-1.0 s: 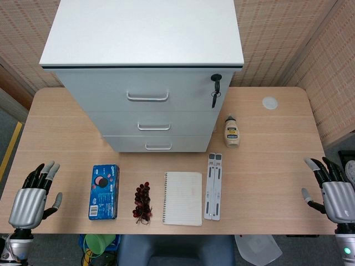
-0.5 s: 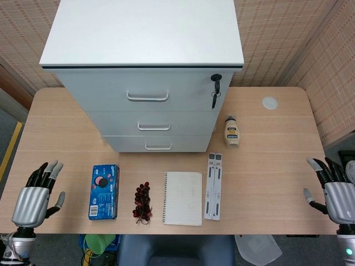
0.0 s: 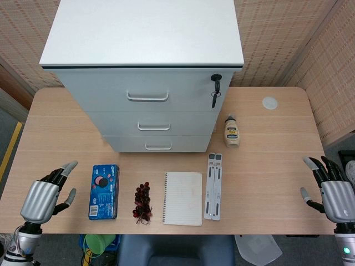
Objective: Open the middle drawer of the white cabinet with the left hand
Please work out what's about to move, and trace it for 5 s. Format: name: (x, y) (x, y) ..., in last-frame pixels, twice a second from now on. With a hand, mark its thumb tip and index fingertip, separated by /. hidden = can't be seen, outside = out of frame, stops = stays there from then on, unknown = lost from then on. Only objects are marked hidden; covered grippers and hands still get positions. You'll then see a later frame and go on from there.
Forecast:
white middle drawer with handle: (154, 123) (154, 123) (154, 123) (154, 123) (154, 123) (154, 124) (153, 128) (153, 131) (153, 133) (153, 135) (153, 138)
left robot hand: (74, 189)/(77, 162) (105, 177)/(118, 160) (125, 162)/(139, 142) (138, 150)/(153, 131) (143, 144)/(156, 127) (145, 143)/(158, 127) (144, 149)/(158, 135) (143, 157)/(158, 142) (141, 162)/(156, 146) (139, 167)/(154, 150) (137, 172)/(154, 156)
right robot hand: (302, 188)/(304, 158) (296, 187)/(297, 157) (298, 186)/(298, 156) (299, 186)/(300, 156) (302, 186)/(304, 158) stops

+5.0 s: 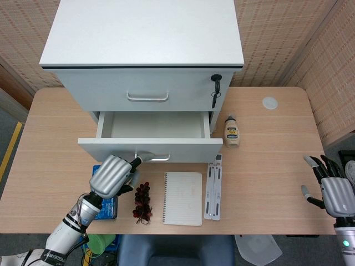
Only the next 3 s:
left robot hand: (137, 172)/(154, 156) (137, 177)/(154, 162) (137, 181)/(153, 166) (133, 185)/(147, 170) (118, 187)/(123, 182) (94, 182)/(97, 175) (68, 186)/(71, 173)

